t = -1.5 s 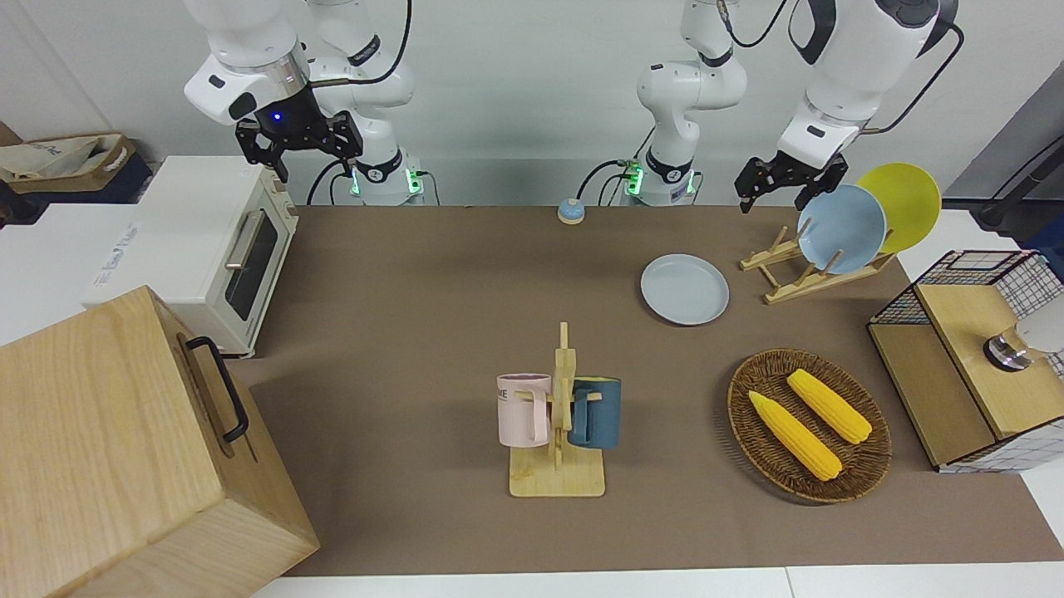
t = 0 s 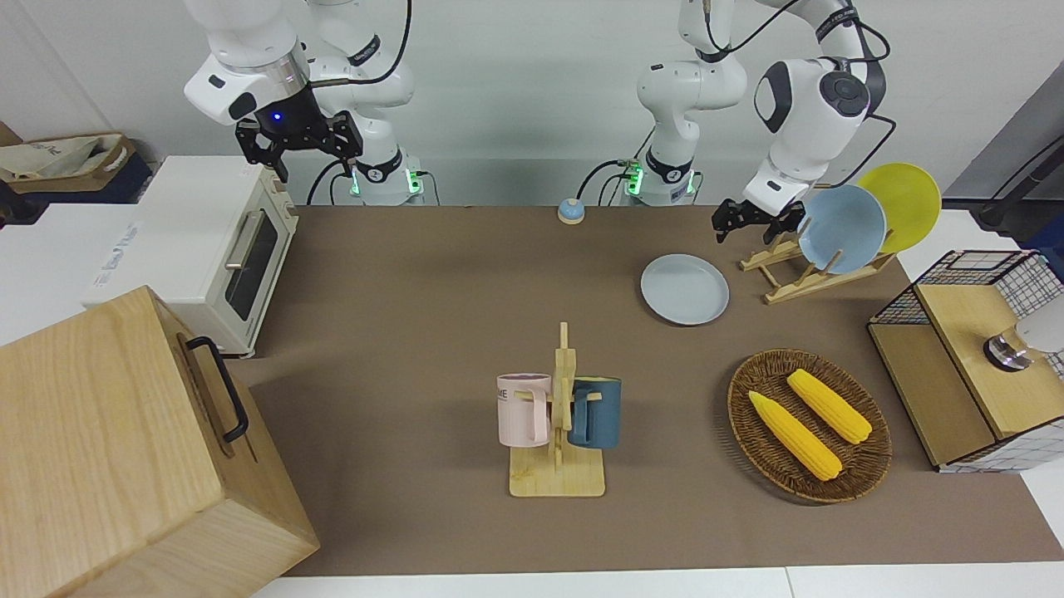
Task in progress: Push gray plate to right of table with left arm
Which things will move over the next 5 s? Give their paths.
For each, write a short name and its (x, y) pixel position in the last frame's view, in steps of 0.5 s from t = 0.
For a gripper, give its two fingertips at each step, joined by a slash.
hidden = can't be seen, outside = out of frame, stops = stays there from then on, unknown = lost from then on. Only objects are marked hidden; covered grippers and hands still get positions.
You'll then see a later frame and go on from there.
gray plate: (685, 289) (685, 289) (685, 289) (685, 289) (685, 289) (683, 289) (680, 289) (677, 289) (656, 288) (626, 291) (597, 294)
right gripper: (720, 243)/(766, 244) (709, 254)/(754, 255) (705, 258)/(749, 260) (705, 268)/(745, 269) (705, 281)/(741, 281) (706, 286)/(734, 286) (708, 288)/(725, 287) (710, 289)/(716, 287) (689, 289)/(694, 288) (660, 292)/(665, 291) (632, 294)/(637, 293)

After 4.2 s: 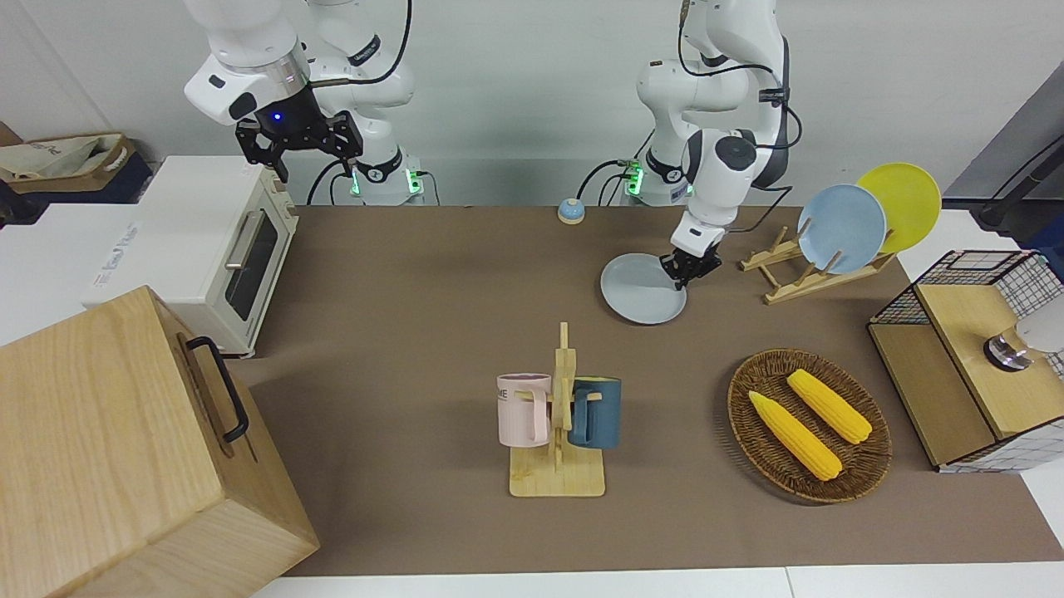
gray plate: (643, 287) (614, 294) (585, 295) (557, 295) (537, 296) (508, 296) (466, 296) (449, 295) stops
right gripper: (677, 289)/(682, 289) (649, 294)/(654, 292) (620, 294)/(625, 293) (592, 294)/(597, 294) (572, 294)/(577, 294) (544, 293)/(549, 293) (503, 291)/(508, 291) (484, 291)/(491, 290) (477, 291)/(488, 289) (466, 294)/(492, 289) (461, 294)/(502, 288)

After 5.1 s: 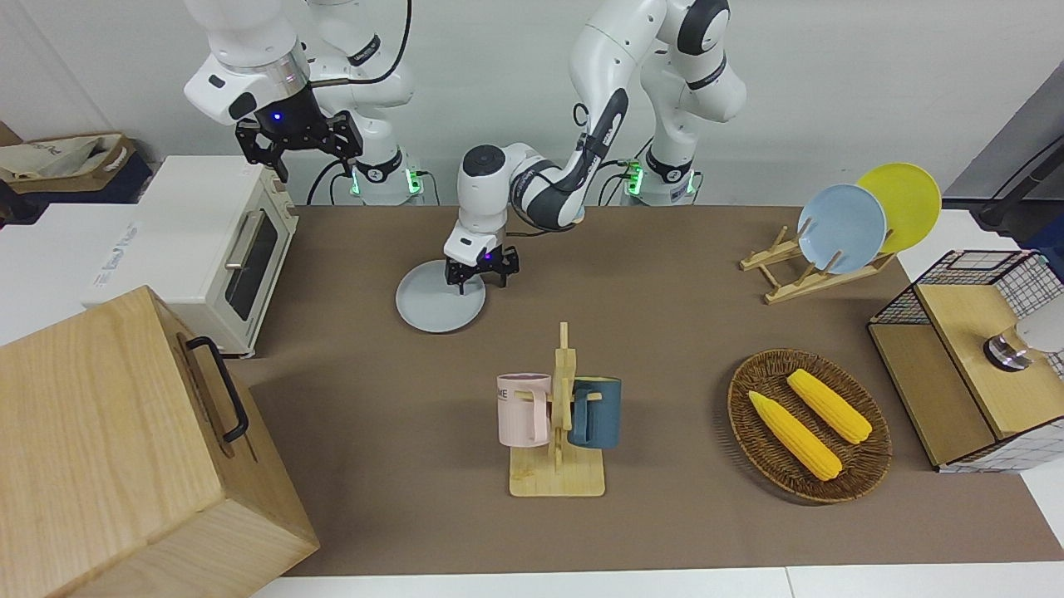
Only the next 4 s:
right gripper: (460, 294)/(504, 287) (482, 287)/(527, 281) (504, 279)/(551, 275) (538, 269)/(587, 266) (597, 254)/(647, 251) (673, 232)/(723, 234) (731, 218)/(783, 219) (747, 212)/(801, 213) (758, 207)/(813, 208)

